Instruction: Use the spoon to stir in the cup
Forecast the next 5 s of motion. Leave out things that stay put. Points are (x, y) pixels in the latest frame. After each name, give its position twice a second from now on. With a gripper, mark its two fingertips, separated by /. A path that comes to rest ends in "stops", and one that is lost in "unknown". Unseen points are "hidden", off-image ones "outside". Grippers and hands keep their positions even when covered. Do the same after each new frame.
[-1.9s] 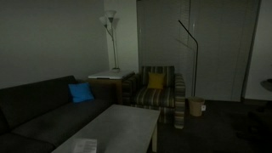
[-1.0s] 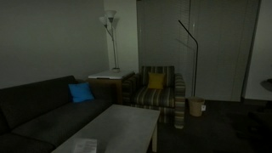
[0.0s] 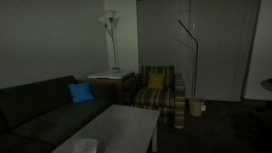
black two-finger robot gripper: outside outside outside outside outside (6, 118)/(1, 117) (6, 116)/(1, 115) (8, 112)/(3, 111) (15, 115)/(12, 114) (20, 120)/(17, 119) outside

